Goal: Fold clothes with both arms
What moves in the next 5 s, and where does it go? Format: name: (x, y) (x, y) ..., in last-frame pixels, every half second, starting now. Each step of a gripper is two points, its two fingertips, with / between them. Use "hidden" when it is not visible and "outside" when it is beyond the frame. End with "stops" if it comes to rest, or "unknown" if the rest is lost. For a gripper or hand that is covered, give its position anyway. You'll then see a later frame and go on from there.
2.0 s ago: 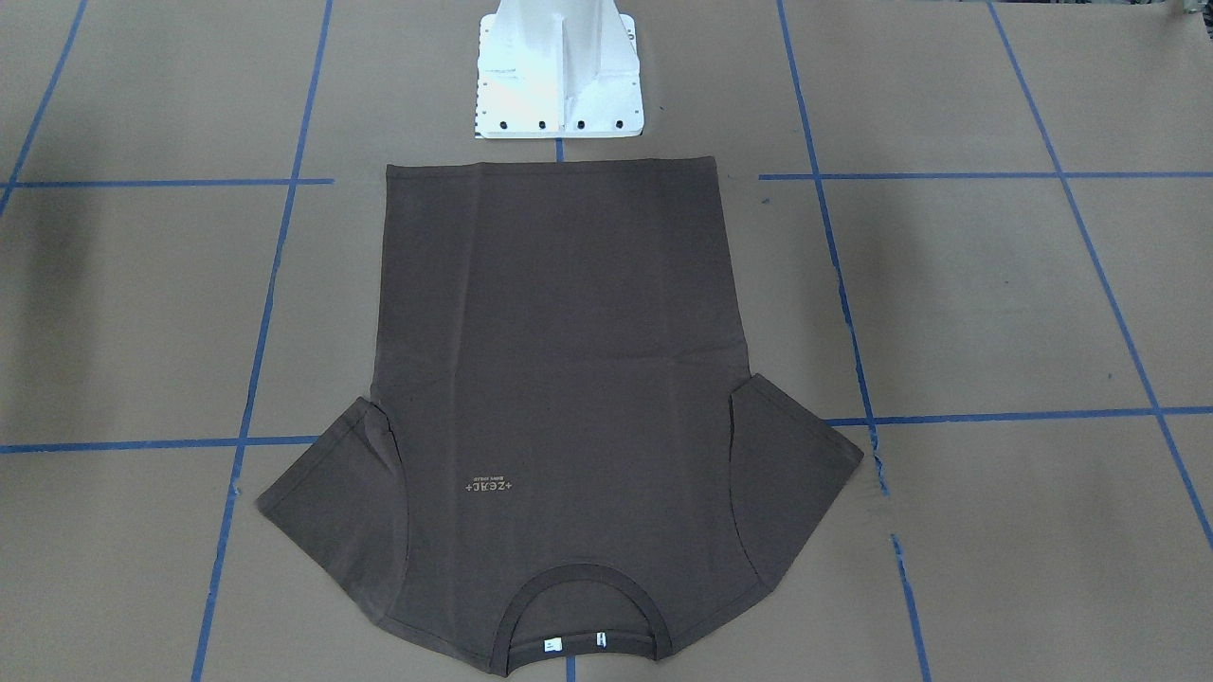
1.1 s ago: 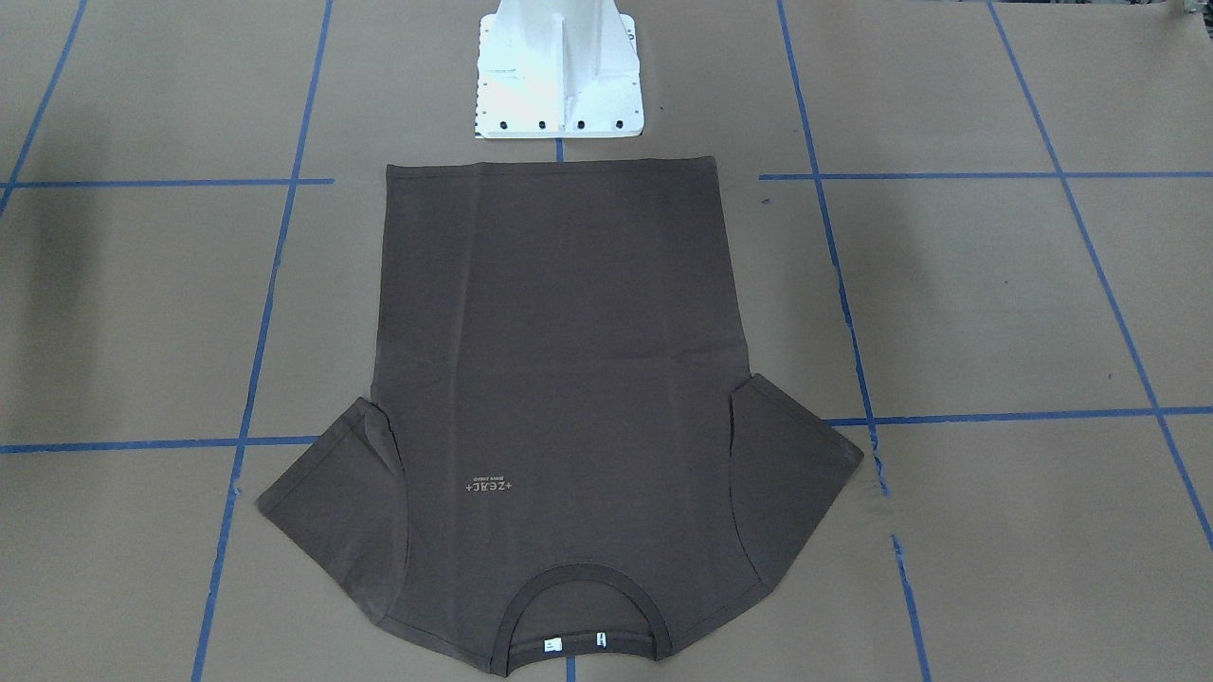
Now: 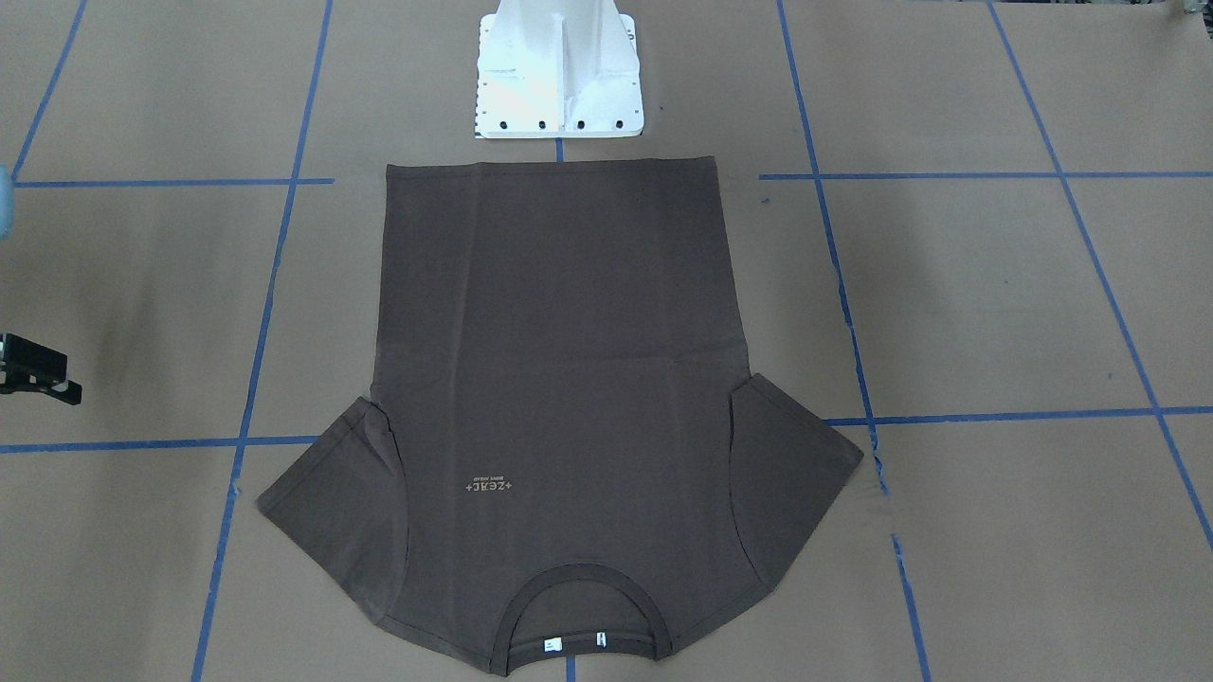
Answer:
robot's left gripper: outside outside outside outside outside outside outside outside outside outside/(1151, 271) (995, 370)/(928, 363)
robot's right gripper: (100, 417)/(20, 441) (204, 461)/(124, 480) (274, 496)/(205, 492) (293, 499)/(235, 489) (292, 501)/(243, 492) (279, 501)/(262, 499) (299, 505)/(297, 505) (404, 498)/(403, 498) (447, 500)/(439, 499) (483, 495)/(422, 489) (417, 462)/(348, 457)

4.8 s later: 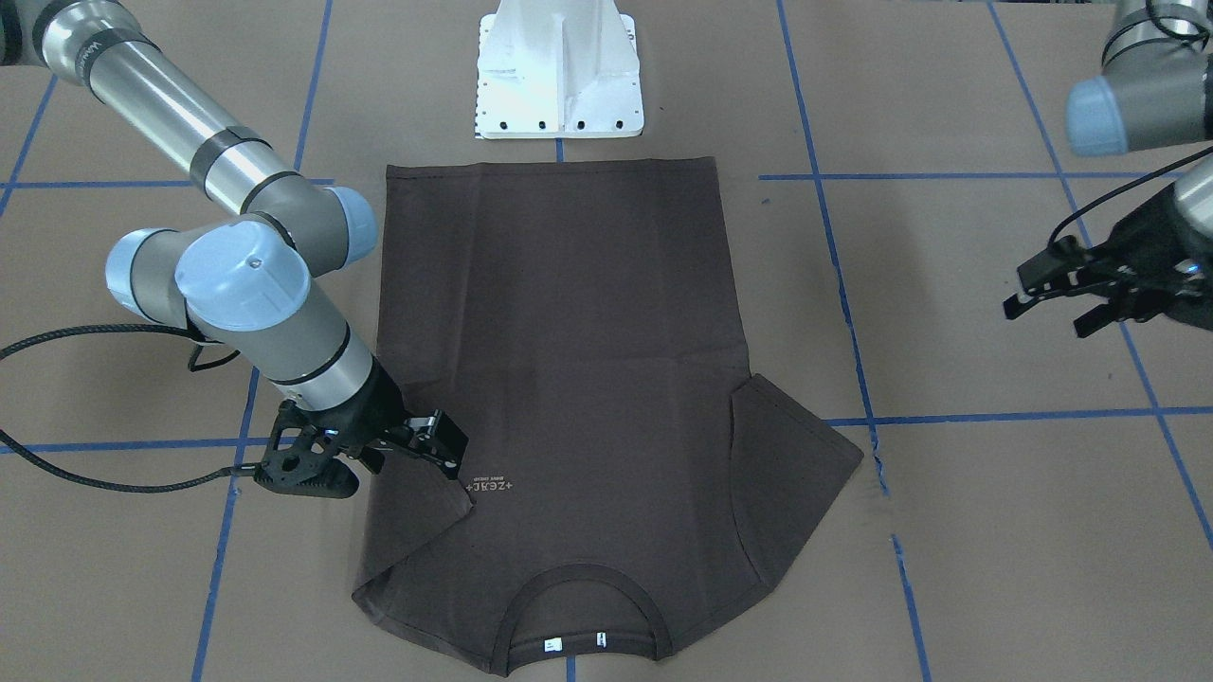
robot's left gripper: (1080, 329)/(1013, 312) (946, 419)/(883, 422) (906, 455)/(851, 460) (873, 451)/(833, 455) (872, 454)/(833, 458) (864, 456)/(835, 459) (830, 462)/(828, 462) (761, 469)/(760, 470) (721, 473)/(719, 473) (720, 462)/(698, 465) (768, 356)/(709, 353)
robot's right gripper: (456, 474)/(386, 469) (383, 443)/(316, 439) (370, 438)/(303, 434) (369, 438)/(302, 434) (366, 439)/(299, 435) (363, 442)/(296, 437) (362, 442)/(295, 437) (356, 441)/(289, 437) (354, 441)/(287, 436) (356, 441)/(289, 437) (414, 395)/(349, 386)

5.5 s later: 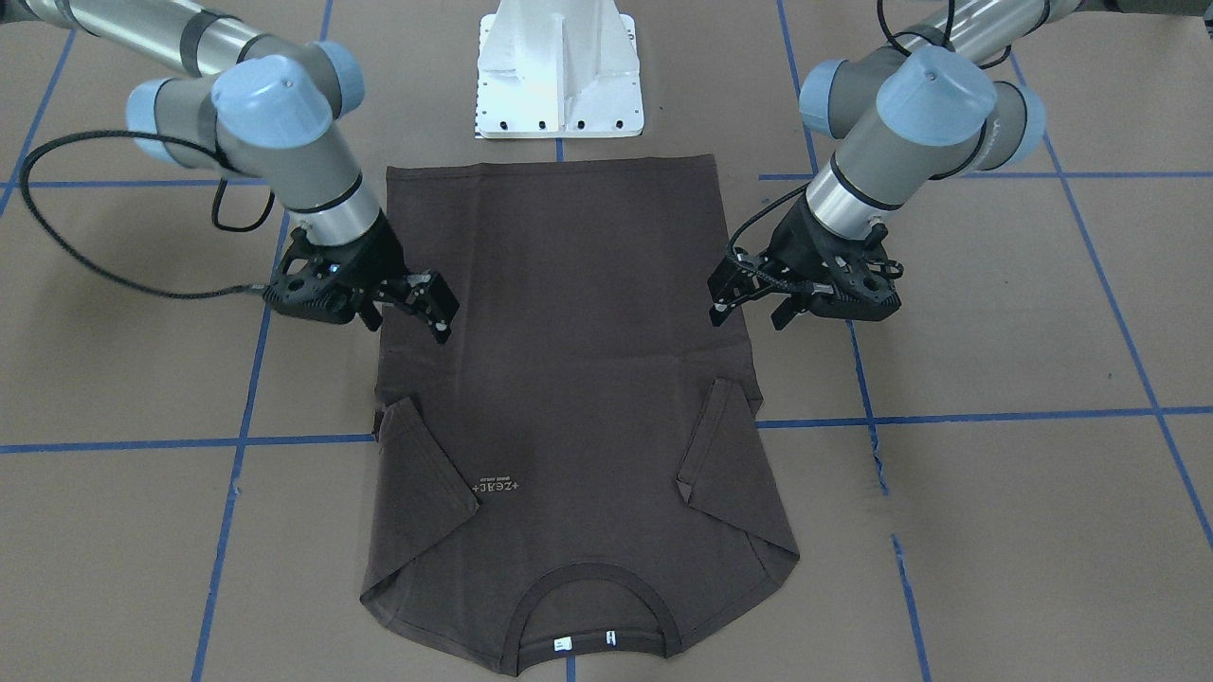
robot's left gripper: (786, 308)/(730, 303) (789, 303)/(730, 299) (784, 299)/(725, 296) (781, 295)/(720, 293) (767, 289)/(708, 287) (729, 243)/(672, 242) (734, 188)/(683, 193) (731, 164)/(685, 173) (730, 162)/(690, 170) stops
robot's right gripper: (449, 254)/(395, 237) (439, 196)/(396, 177) (421, 187)/(383, 166) (415, 185)/(384, 168) (401, 179)/(397, 177) (405, 166)/(404, 165) (408, 151)/(407, 150) stops

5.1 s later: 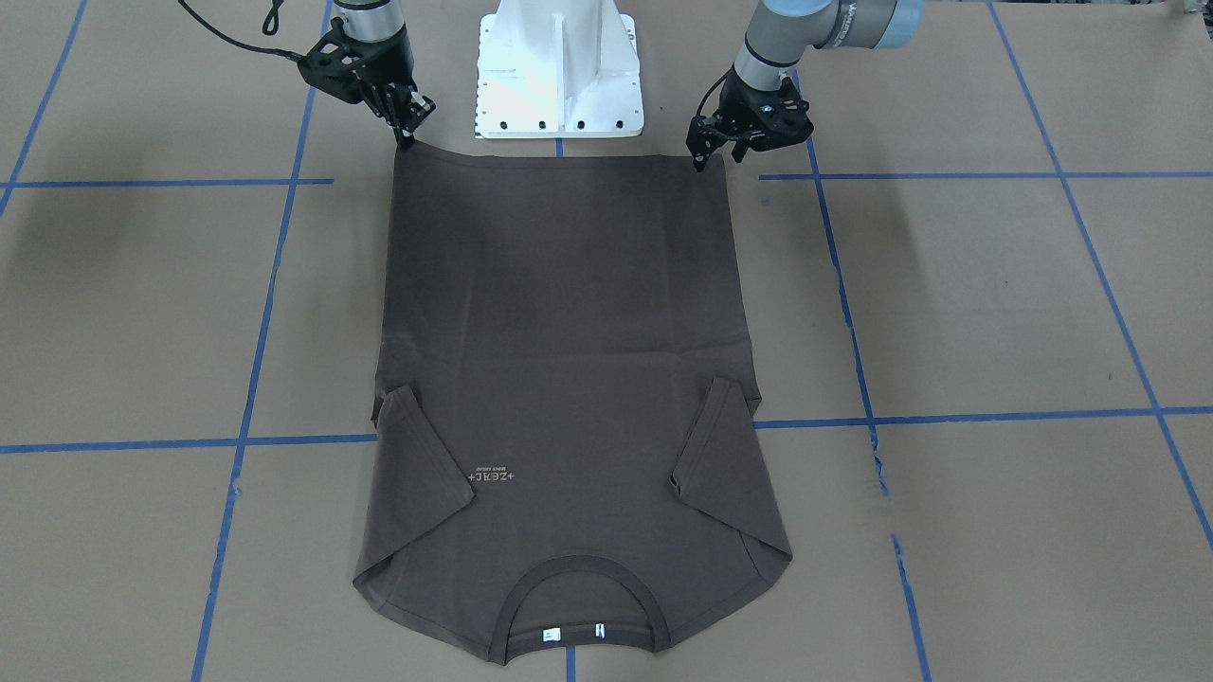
dark brown T-shirt: (569, 407) (565, 397) (561, 386) (558, 375) (557, 367) (560, 417) (563, 441) (567, 453) (571, 465) stops
robot's left gripper: (730, 163)/(697, 170) (719, 168)/(707, 171) (710, 161)/(710, 161) (703, 113)/(702, 113) (705, 134)/(705, 134) (740, 274)/(739, 274) (787, 401)/(787, 401) (788, 477)/(788, 477) (790, 518)/(789, 518) (795, 528)/(775, 533) (815, 515)/(779, 521)
robot's right gripper: (408, 147)/(407, 147) (408, 147)/(407, 147) (408, 143)/(407, 142) (393, 116)/(392, 116) (397, 140)/(396, 140) (389, 257)/(388, 256) (343, 389)/(341, 388) (350, 469)/(349, 468) (357, 506)/(354, 504) (384, 534)/(350, 516) (413, 465)/(369, 444)

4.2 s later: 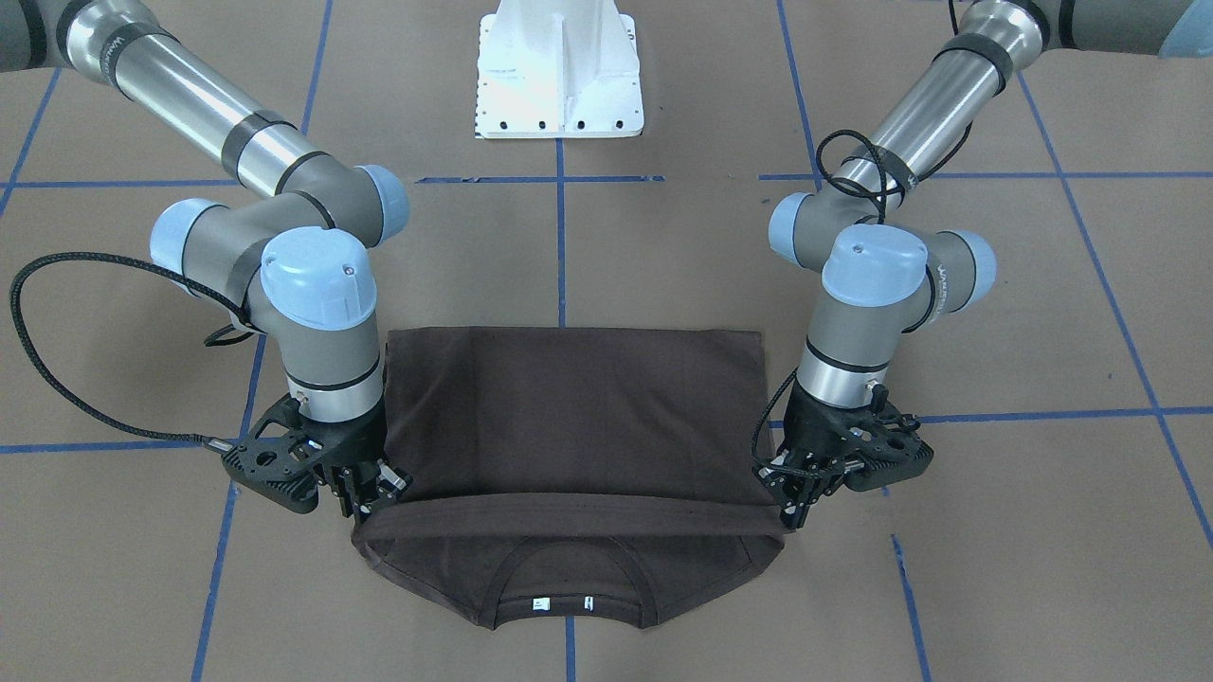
dark brown T-shirt: (572, 470) (572, 470) (572, 470) (572, 470) (572, 470) (572, 470) (572, 468) (572, 466) (539, 399) (490, 302) (449, 220)
robot's left gripper: (791, 526)/(788, 527) (802, 524)/(767, 532) (824, 502)/(790, 507) (837, 441)/(805, 440) (822, 418)/(790, 414) (816, 413)/(784, 408) (815, 412)/(783, 407) (816, 412)/(784, 407) (805, 401)/(770, 393) (783, 347)/(731, 327) (768, 320)/(721, 304)
robot's right gripper: (362, 520)/(357, 517) (405, 516)/(363, 495) (407, 420)/(363, 397) (408, 344)/(369, 320) (420, 342)/(383, 317) (415, 354)/(381, 329) (411, 354)/(387, 337) (404, 340)/(403, 340) (395, 239)/(394, 239) (383, 90)/(382, 89) (389, 39)/(374, 33)

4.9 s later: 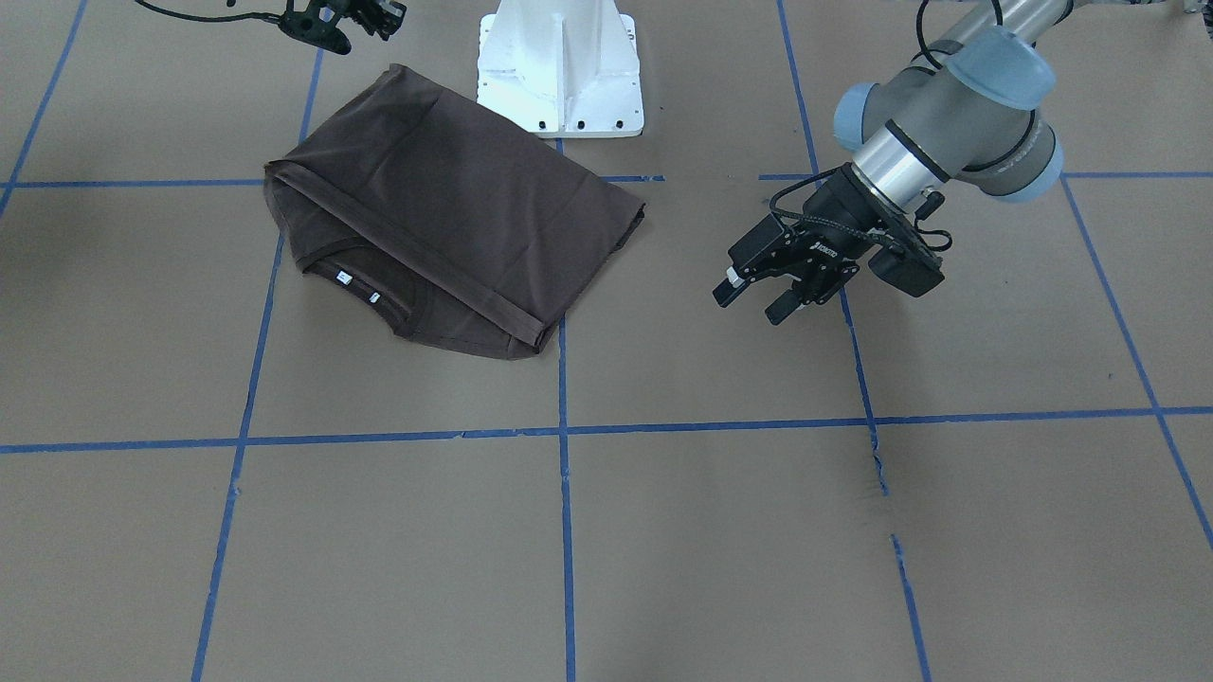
dark brown T-shirt: (449, 220) (449, 220) (449, 220) (450, 220) (453, 220) (455, 220) (471, 235) (510, 275) (538, 354) (542, 368) (542, 368)
robot's left gripper: (767, 322)/(719, 305) (743, 286)/(702, 281) (673, 219)/(632, 228) (661, 213)/(624, 223) (652, 212)/(618, 222) (641, 219)/(624, 225) (655, 235)/(654, 236) (679, 340)/(678, 340) (666, 496)/(663, 497) (695, 451)/(676, 457) (708, 397)/(688, 401)
robot's right gripper: (384, 36)/(379, 34) (413, 94)/(367, 76) (410, 169)/(364, 148) (402, 197)/(357, 175) (411, 203)/(366, 180) (412, 204)/(367, 181) (413, 205)/(368, 183) (417, 213)/(372, 193) (440, 217)/(394, 200) (478, 230)/(429, 213) (504, 222)/(444, 217)

